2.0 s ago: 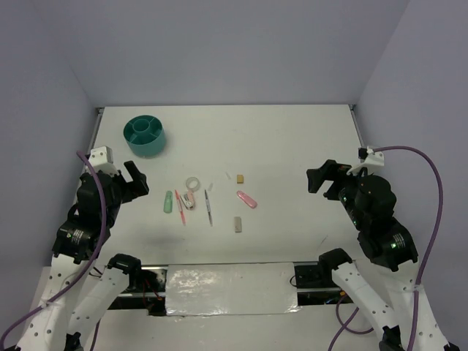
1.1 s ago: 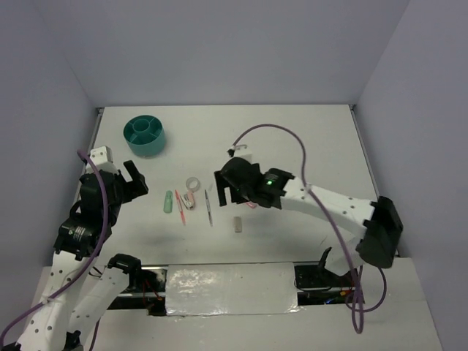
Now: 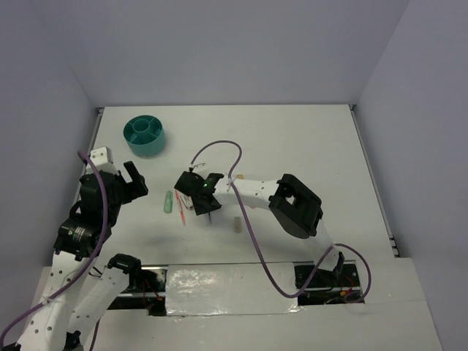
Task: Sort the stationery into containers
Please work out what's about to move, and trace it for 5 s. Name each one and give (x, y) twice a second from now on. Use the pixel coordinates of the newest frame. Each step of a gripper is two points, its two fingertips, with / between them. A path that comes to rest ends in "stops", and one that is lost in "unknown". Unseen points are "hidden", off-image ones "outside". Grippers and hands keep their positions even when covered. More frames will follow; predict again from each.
dark blue pen: (208, 208) (209, 207) (209, 207) (219, 212) (251, 201) (271, 207) (269, 209) (267, 210) (252, 209) (227, 204) (222, 194)
clear pen cap: hidden hidden hidden hidden (211, 186) (211, 186) hidden hidden (210, 171) (211, 141) (214, 149)
robot's left gripper: (115, 185)/(143, 176) (116, 185)/(144, 176) (116, 185)/(144, 176) (117, 183)/(145, 174) (183, 166)/(208, 165) (200, 179)/(219, 183) (201, 186)/(216, 189) (208, 186)/(213, 187) (211, 182)/(211, 182) (212, 144)/(212, 144) (213, 153)/(213, 153)
robot's right gripper: (203, 209)/(213, 206) (206, 209)/(213, 207) (209, 209)/(211, 208) (220, 214)/(222, 214) (257, 202)/(259, 201) (271, 210)/(273, 209) (269, 211)/(271, 211) (268, 212)/(271, 211) (256, 216)/(258, 215) (226, 206)/(227, 205) (223, 197)/(225, 196)

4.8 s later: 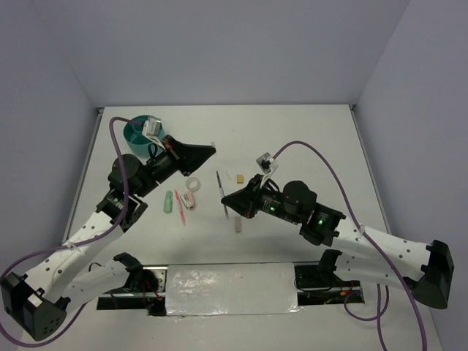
dark blue pen: (222, 195) (222, 193) (222, 192) (222, 190) (221, 186) (222, 182) (219, 178) (217, 177) (215, 175) (213, 177) (211, 211)
clear pen cap: (214, 147) (214, 152) (214, 156) (216, 159) (216, 159) (216, 158) (213, 155) (211, 153) (209, 151) (210, 154) (216, 191)
robot's left gripper: (213, 148)/(213, 148) (214, 156)/(214, 156) (214, 157)/(214, 157) (216, 160)/(216, 160) (216, 161)/(216, 161) (217, 161)/(217, 161) (215, 158)/(215, 158) (214, 155)/(214, 155) (211, 155)/(211, 155) (210, 154)/(210, 155) (219, 202)/(219, 202)
robot's right gripper: (222, 199)/(223, 198) (223, 195)/(224, 193) (221, 194)/(223, 193) (221, 193)/(222, 191) (221, 188)/(222, 187) (220, 184)/(221, 182) (220, 179)/(221, 178) (215, 176)/(216, 175) (215, 175)/(216, 174) (213, 173)/(214, 172) (221, 114)/(221, 114)

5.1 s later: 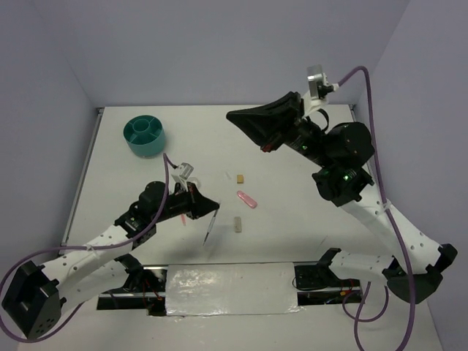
dark blue pen: (211, 224) (212, 200) (212, 188) (211, 187) (213, 185) (213, 188) (213, 190) (215, 190) (219, 185) (219, 179) (219, 177)
clear pen cap: (218, 204) (216, 177) (215, 165) (214, 164) (214, 163) hidden hidden hidden hidden hidden hidden
robot's left gripper: (218, 204)/(218, 204) (217, 180)/(217, 180) (214, 162)/(214, 162) (211, 163)/(211, 163) (208, 166)/(208, 166) (201, 152)/(210, 161) (216, 161)/(220, 164) (219, 163)/(220, 164) (224, 157)/(225, 158) (220, 151)/(221, 152) (215, 150)/(217, 152)
robot's right gripper: (227, 111)/(227, 111) (235, 160)/(246, 142) (215, 208)/(223, 190) (206, 186)/(210, 176) (207, 180)/(207, 178) (206, 186)/(207, 184) (205, 186)/(206, 185) (206, 184)/(207, 183) (211, 176)/(212, 175) (208, 168)/(209, 167) (206, 172)/(207, 171)

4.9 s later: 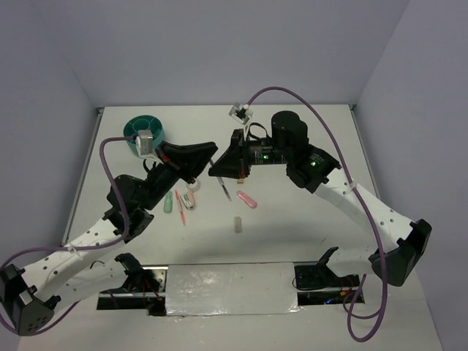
dark blue pen: (220, 178) (217, 173) (208, 170) (179, 153) (137, 120) (134, 109) hidden (136, 122) stops
clear pen cap: hidden (209, 150) (202, 149) (197, 148) hidden hidden hidden hidden (130, 115) stops
robot's left gripper: (218, 149)/(219, 150) (215, 154)/(219, 157) (215, 158)/(218, 160) (169, 130)/(173, 129) (123, 100)/(126, 98) (119, 94)/(123, 92) (123, 105)/(126, 103) (117, 116)/(137, 104) (97, 109)/(118, 90) (115, 184)/(141, 174) (124, 188)/(150, 181)
robot's right gripper: (208, 168)/(209, 167) (207, 166)/(208, 164) (204, 179)/(209, 158) (231, 192)/(242, 172) (242, 204)/(253, 182) (240, 205)/(250, 184) (238, 206)/(248, 185) (238, 205)/(248, 185) (205, 194)/(227, 185) (205, 177)/(223, 170) (222, 172)/(237, 165)

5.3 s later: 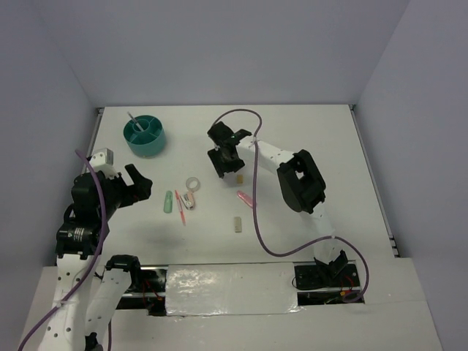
red pen: (180, 208) (180, 208) (180, 208) (180, 208) (180, 208) (179, 208) (177, 208) (177, 207) (186, 197) (210, 197) (215, 198)
clear pen cap: (227, 175) (227, 175) hidden hidden hidden hidden hidden hidden hidden (241, 153) (231, 158)
robot's left gripper: (126, 187)/(151, 180) (126, 187)/(151, 180) (127, 187)/(152, 180) (162, 196)/(184, 189) (167, 204)/(182, 198) (170, 209)/(183, 204) (172, 210)/(181, 207) (176, 211)/(177, 210) (188, 189)/(189, 189) (214, 196)/(214, 197) (215, 197)/(215, 198)
robot's right gripper: (222, 177)/(235, 171) (225, 176)/(230, 173) (227, 182)/(227, 182) (243, 136)/(243, 136) (251, 154)/(251, 154) (253, 157)/(253, 157) (254, 160)/(254, 160) (250, 164)/(250, 164) (241, 167)/(241, 167) (245, 148)/(245, 148) (231, 156)/(231, 156)

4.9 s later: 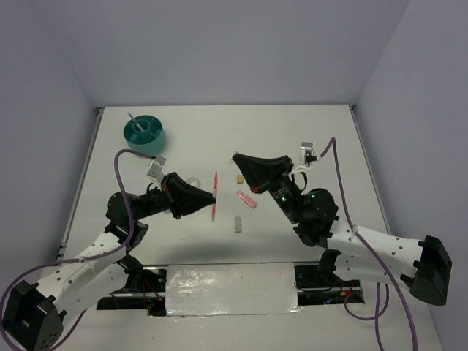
clear pen cap: (233, 157) (226, 162) (222, 164) (222, 165) (221, 166) (218, 172) (216, 177) (215, 183) (217, 184) (213, 177) (214, 173)
robot's left gripper: (214, 197)/(214, 198) (217, 199)/(217, 200) (218, 199)/(218, 200) (217, 198)/(217, 199) (217, 197)/(217, 198) (217, 197)/(217, 198) (214, 198)/(214, 199) (216, 205)/(217, 206) (217, 206)/(218, 207) (213, 192)/(214, 194) (215, 192)/(215, 193)
robot's right gripper: (235, 154)/(235, 154) (225, 160)/(225, 160) (224, 161)/(224, 161) (223, 163)/(223, 163) (223, 164)/(223, 164) (220, 169)/(220, 169) (215, 175)/(215, 175) (215, 185)/(215, 185) (219, 186)/(219, 185) (213, 192)/(216, 187) (210, 197)/(215, 188)

